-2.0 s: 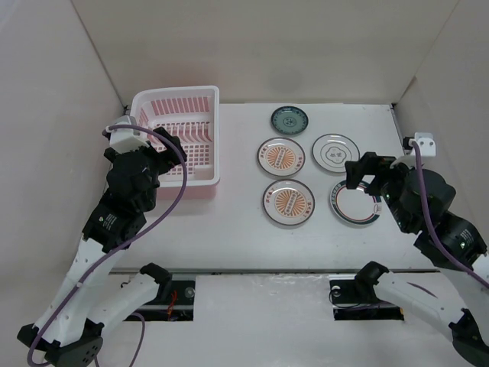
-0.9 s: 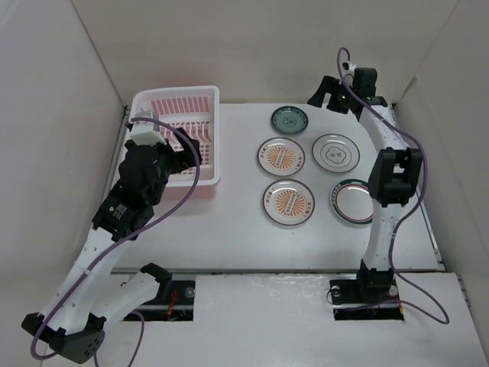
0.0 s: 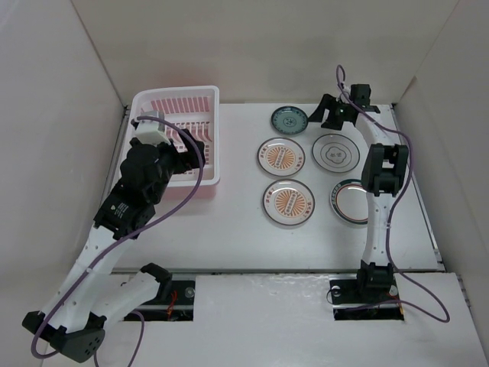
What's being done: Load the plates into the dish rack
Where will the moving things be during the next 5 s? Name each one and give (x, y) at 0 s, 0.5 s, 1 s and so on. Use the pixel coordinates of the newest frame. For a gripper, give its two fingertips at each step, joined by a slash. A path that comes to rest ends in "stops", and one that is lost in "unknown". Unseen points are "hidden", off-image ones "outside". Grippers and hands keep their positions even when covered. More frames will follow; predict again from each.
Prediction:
small teal patterned plate: (290, 120) (290, 120) (290, 120) (290, 120) (289, 120) (289, 113) (285, 90) (258, 113) (254, 122) (253, 122) (213, 104)
robot's left gripper: (171, 146)/(202, 143) (171, 146)/(202, 142) (171, 146)/(202, 142) (170, 147)/(201, 143) (169, 147)/(200, 143) (169, 147)/(201, 143) (178, 136)/(208, 133) (218, 108)/(243, 109) (221, 114)/(242, 115) (237, 114)/(239, 114) (198, 98)/(200, 98)
robot's right gripper: (308, 121)/(321, 126) (304, 119)/(316, 125) (300, 122)/(309, 129) (302, 123)/(307, 127) (305, 127)/(305, 127) (304, 126)/(304, 126) (310, 82)/(310, 82) (278, 111)/(278, 111) (273, 115)/(273, 115) (270, 115)/(271, 115) (270, 123)/(288, 120)

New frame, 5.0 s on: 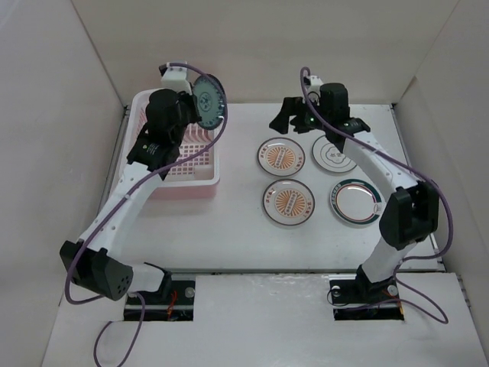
small teal patterned plate: (209, 102) hidden hidden hidden hidden hidden hidden hidden (140, 127) stops
robot's left gripper: (192, 97)/(194, 97) (138, 116)/(140, 115) (131, 117)/(133, 116) (130, 113)/(132, 113) (140, 121)/(141, 121) (140, 121)/(141, 121) (131, 123)/(153, 123) (117, 91)/(148, 90) (147, 63)/(177, 56) (230, 117)/(260, 119) (231, 122)/(263, 125)
robot's right gripper: (270, 125)/(289, 122) (244, 173)/(265, 164) (241, 181)/(262, 170) (240, 184)/(260, 173) (238, 187)/(258, 176) (237, 189)/(257, 178) (236, 190)/(256, 178) (237, 189)/(257, 177) (288, 153)/(309, 151) (293, 161)/(311, 164) (292, 169)/(308, 173)

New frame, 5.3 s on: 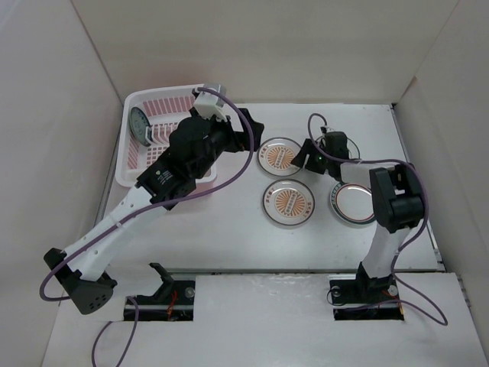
orange sunburst plate: (280, 157) (281, 150) (281, 143) (285, 127) (282, 129) (280, 130) (244, 120) (187, 104) hidden hidden hidden
robot's left gripper: (231, 122)/(262, 125) (232, 122)/(264, 126) (231, 122)/(263, 125) (228, 118)/(258, 119) (242, 116)/(267, 123) (254, 119)/(258, 120) (252, 119)/(253, 119) (164, 82)/(166, 81) (134, 97)/(136, 97) (134, 106)/(136, 106) (139, 110)/(140, 110)
robot's right gripper: (292, 162)/(305, 167) (298, 161)/(299, 161) (297, 157)/(297, 157) (315, 119)/(315, 120) (308, 123)/(308, 123) (304, 123)/(304, 123) (299, 123)/(309, 120) (295, 125)/(307, 124) (284, 132)/(296, 131) (281, 133)/(293, 130) (279, 134)/(292, 131)

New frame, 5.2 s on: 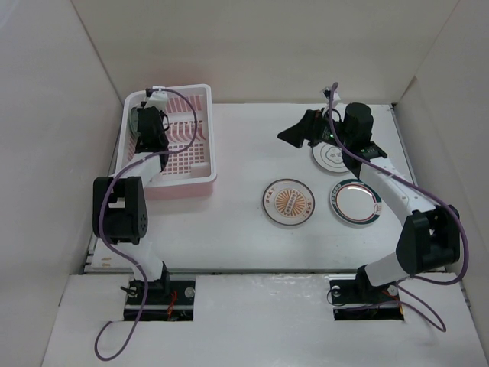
robot's left gripper: (141, 113)/(143, 114) (145, 116)/(146, 116) (140, 121)/(150, 121) (140, 122)/(152, 122) (140, 123)/(153, 123) (140, 125)/(154, 125) (139, 121)/(160, 121) (150, 92)/(181, 92) (213, 102)/(240, 103) (256, 129)/(281, 135) (257, 129)/(282, 136)
robot's right gripper: (278, 135)/(291, 131) (278, 134)/(291, 130) (278, 134)/(291, 130) (277, 134)/(290, 131) (277, 135)/(289, 131) (277, 135)/(289, 131) (277, 135)/(289, 131) (279, 134)/(292, 133) (334, 125)/(352, 133) (348, 148)/(362, 160) (347, 151)/(357, 162)

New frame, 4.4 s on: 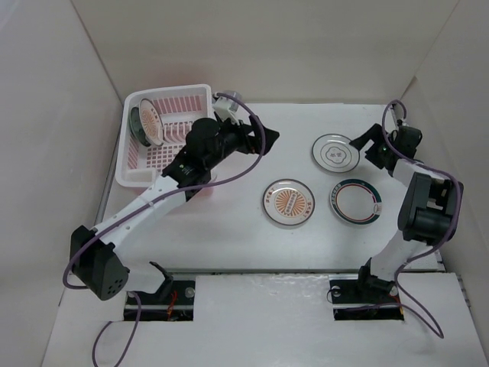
white plate with thin dark rim: (335, 153) (335, 153) (330, 150) (324, 145) (312, 134) (301, 127) (284, 120) (258, 104) (165, 81) hidden hidden
robot's left gripper: (253, 127)/(278, 133) (257, 129)/(282, 136) (253, 128)/(279, 134) (250, 129)/(276, 132) (261, 125)/(284, 128) (275, 134)/(289, 135) (282, 125)/(283, 125) (247, 102)/(248, 102) (152, 85)/(155, 85) (150, 102)/(152, 102) (151, 114)/(152, 114)
robot's right gripper: (351, 143)/(365, 155) (347, 151)/(359, 163) (349, 156)/(351, 158) (346, 158)/(346, 158) (333, 126)/(333, 126) (324, 126)/(324, 126) (320, 129)/(320, 129) (313, 126)/(319, 130) (291, 133)/(303, 135) (287, 133)/(299, 133) (285, 134)/(298, 134)

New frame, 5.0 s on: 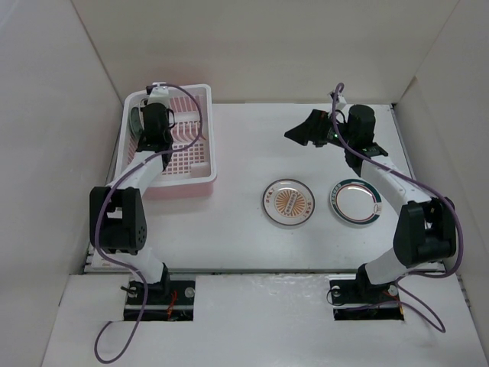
robot's left gripper: (151, 114)/(152, 114) (157, 122)/(158, 122) (157, 123)/(161, 123) (153, 121)/(167, 119) (150, 86)/(180, 82) (175, 78)/(205, 75) (194, 89)/(221, 88) (198, 93)/(224, 93) (199, 94)/(225, 94) (200, 94)/(226, 95) (202, 97)/(228, 97)
robot's right gripper: (285, 134)/(298, 134) (285, 134)/(298, 134) (285, 134)/(298, 134) (286, 133)/(298, 133) (296, 130)/(310, 130) (320, 148)/(339, 154) (306, 175)/(321, 178) (295, 182)/(308, 183) (298, 187)/(303, 188) (299, 188)/(299, 188) (305, 176)/(306, 176)

